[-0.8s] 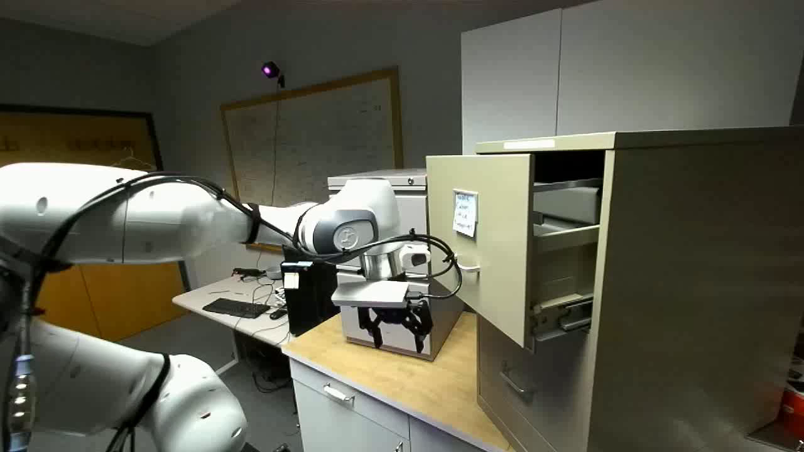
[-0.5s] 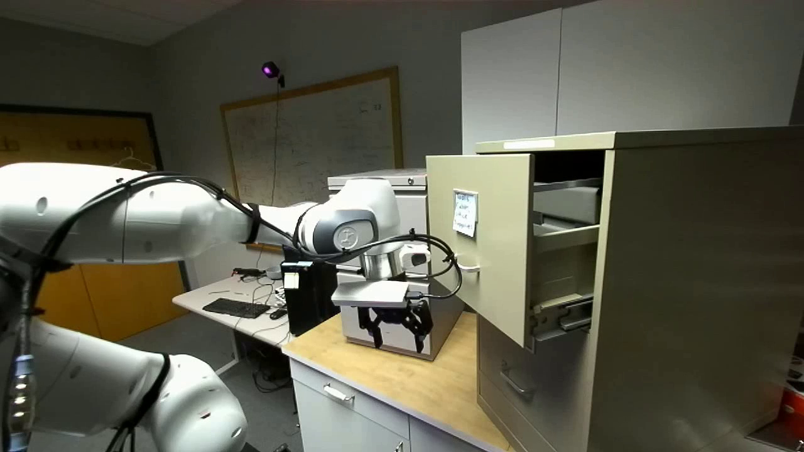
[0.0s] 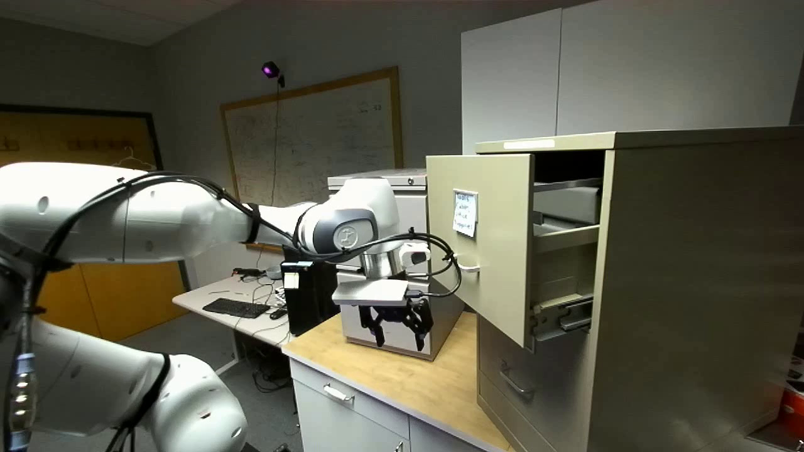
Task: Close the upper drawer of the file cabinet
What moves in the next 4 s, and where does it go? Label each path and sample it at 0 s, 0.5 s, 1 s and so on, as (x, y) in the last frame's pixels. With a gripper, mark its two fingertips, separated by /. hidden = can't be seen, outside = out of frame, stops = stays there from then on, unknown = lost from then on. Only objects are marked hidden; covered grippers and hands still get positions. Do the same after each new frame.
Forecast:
beige file drawer with paper label: (507, 241) (507, 241) (507, 241) (507, 241) (509, 241) (517, 240) (527, 238) (537, 237) (546, 235)
gripper: (421, 350)/(382, 346) (426, 316)/(411, 318) (419, 268)/(418, 268) (423, 221)/(423, 221) (451, 219)/(451, 220) (463, 221)/(463, 221) (473, 220)/(473, 220) (484, 218)/(484, 218) (496, 218)/(495, 218)

